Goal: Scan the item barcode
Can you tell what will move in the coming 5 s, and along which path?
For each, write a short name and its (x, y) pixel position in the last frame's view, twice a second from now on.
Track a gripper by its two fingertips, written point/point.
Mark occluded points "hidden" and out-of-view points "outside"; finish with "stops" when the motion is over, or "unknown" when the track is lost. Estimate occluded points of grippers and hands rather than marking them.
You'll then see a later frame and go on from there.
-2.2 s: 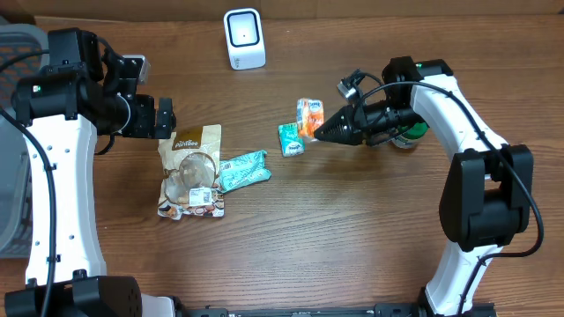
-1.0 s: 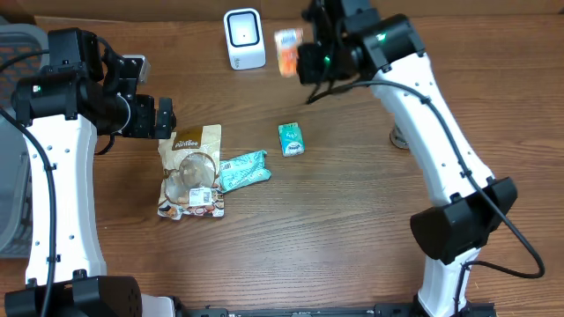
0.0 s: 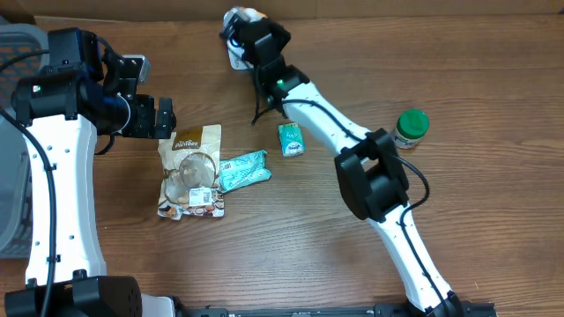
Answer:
small orange tissue pack: (249, 18) hidden hidden (373, 41) hidden hidden (394, 122) (404, 127) (405, 125) (405, 125) hidden
jar with green lid: (410, 129) (410, 129) (410, 129) (410, 129) (410, 129) (413, 131) (420, 135) (432, 138) stops
robot's right gripper: (263, 27)/(263, 27) (262, 30)/(262, 30) (269, 29)/(269, 29) (356, 45)/(356, 45) (389, 95)/(389, 95) (389, 121)/(389, 121) (402, 129)/(402, 129) (398, 129)/(416, 133) (380, 101)/(398, 107) (309, 134)/(322, 137) (298, 144)/(308, 146)

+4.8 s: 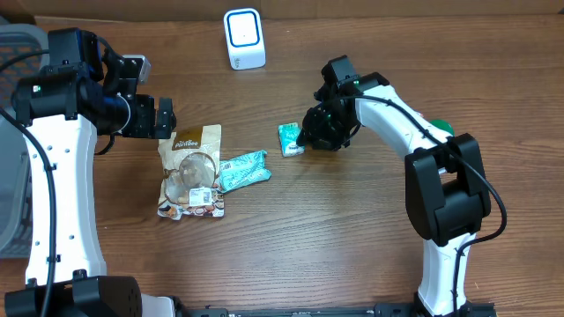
small teal tissue pack: (291, 139) (291, 139) (291, 134) (292, 99) (289, 88) (278, 81) (266, 74) (254, 17) hidden (239, 17) (268, 27)
robot's right gripper: (299, 143)/(311, 146) (296, 146)/(303, 148) (298, 153)/(298, 154) (300, 109)/(300, 109) (300, 106)/(300, 106) (299, 100)/(299, 100) (276, 91)/(276, 91) (273, 15)/(273, 15) outside (251, 23)/(251, 23) (249, 24)/(249, 23)

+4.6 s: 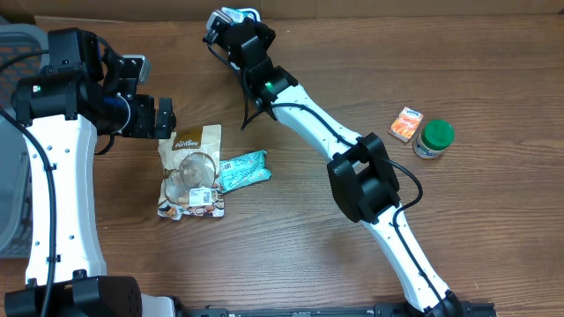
small teal tissue pack: (239, 17) (275, 29) (311, 41) (349, 60) (392, 107) (410, 124) stops
jar with green lid: (434, 139) (434, 139) (434, 139) (434, 139) (434, 140) (448, 147) (449, 148) (449, 148) hidden (449, 148) (449, 148)
robot's right gripper: (251, 23)/(251, 23) (248, 24)/(248, 23) (249, 43)/(249, 43) (374, 83)/(374, 83) (410, 126)/(410, 126) (398, 118)/(432, 137) (393, 93)/(433, 113) (356, 88)/(396, 105) (318, 104)/(360, 114) (280, 132)/(315, 135) (258, 156)/(282, 157)

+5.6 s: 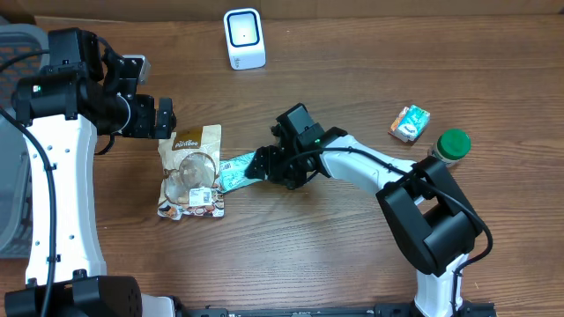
teal wipes packet: (243, 171) (242, 172) (241, 172) (239, 172) (237, 172) (264, 150) (293, 131) (300, 131) (302, 123) (285, 71) (254, 7)
robot's right gripper: (249, 175)/(272, 180) (244, 176)/(266, 181) (247, 167)/(269, 172) (251, 158)/(271, 162) (253, 169)/(255, 169) (284, 156)/(285, 156) (313, 128)/(313, 128) (320, 128)/(320, 128) (318, 134)/(318, 134) (306, 57)/(306, 57) (275, 1)/(275, 1)

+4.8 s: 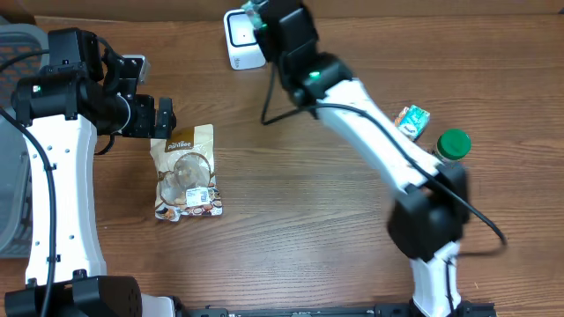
teal wipes packet: (256, 9) (253, 5) (249, 13) (251, 10) (285, 16) (359, 60) (406, 107) (419, 118) (420, 125) (417, 128) (415, 129)
robot's right gripper: (280, 10)/(281, 10) (265, 3)/(265, 3) (255, 13)/(255, 13) (254, 13)/(254, 13) (283, 2)/(283, 2) (393, 74)/(393, 74) (426, 104)/(427, 104) (435, 112)/(435, 112) (427, 118)/(453, 127) (427, 99)/(470, 113) (375, 76)/(412, 89)

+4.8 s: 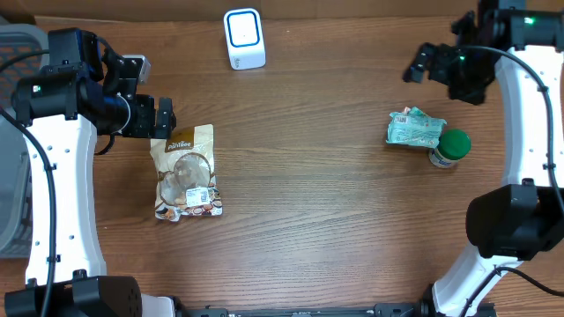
beige and brown snack pouch: (186, 173) (186, 173) (186, 173) (186, 173) (186, 173) (186, 173) (186, 173) (189, 172) (213, 165) (245, 157) (247, 160)
robot's right gripper: (403, 78)/(444, 92) (325, 92)/(360, 97) (255, 123)/(292, 116) (207, 180)/(239, 167) (209, 195)/(234, 188) (205, 200)/(224, 195) (207, 201)/(223, 197) (208, 201)/(215, 199) (239, 195)/(240, 195) (277, 178)/(293, 172) (237, 160)/(249, 158)

